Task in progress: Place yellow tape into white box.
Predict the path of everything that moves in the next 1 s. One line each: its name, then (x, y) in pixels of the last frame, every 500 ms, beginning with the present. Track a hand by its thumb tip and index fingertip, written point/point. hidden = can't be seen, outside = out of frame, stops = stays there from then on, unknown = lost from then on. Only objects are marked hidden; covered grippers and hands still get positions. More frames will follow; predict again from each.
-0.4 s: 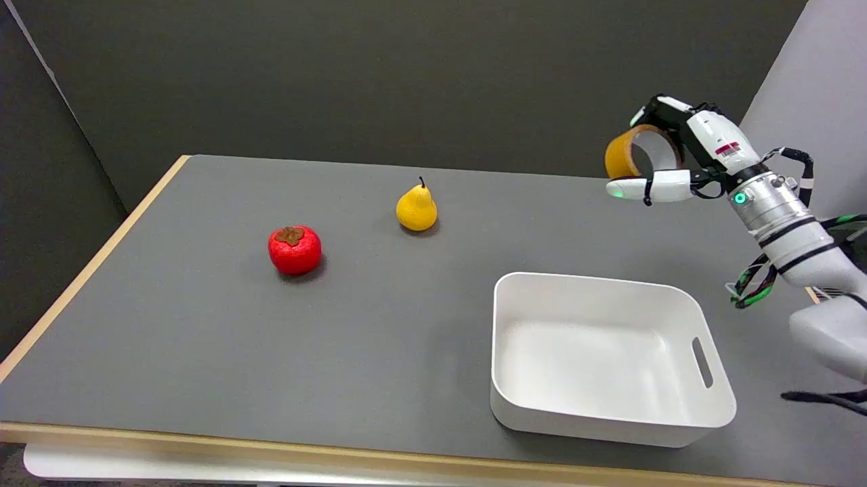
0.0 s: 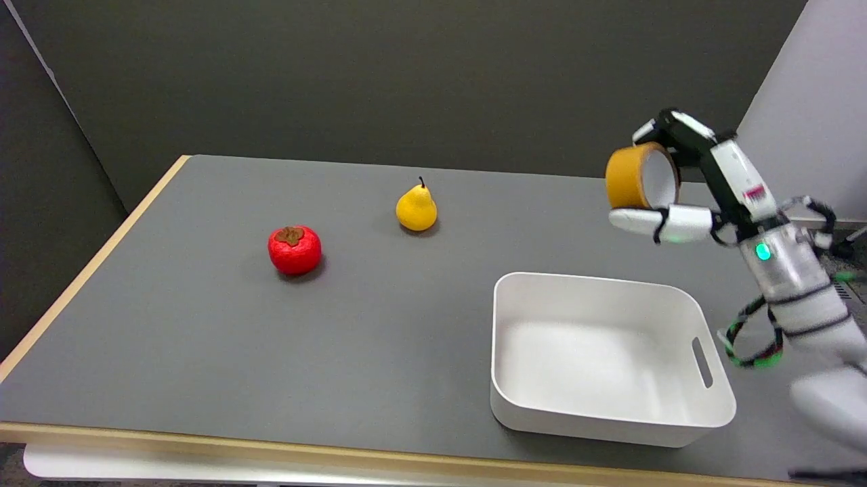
yellow tape roll: (642, 179) (680, 254) (608, 325)
five-fingered robot hand: (614, 218)/(635, 138) (656, 292)/(679, 212) (727, 285)/(722, 215)

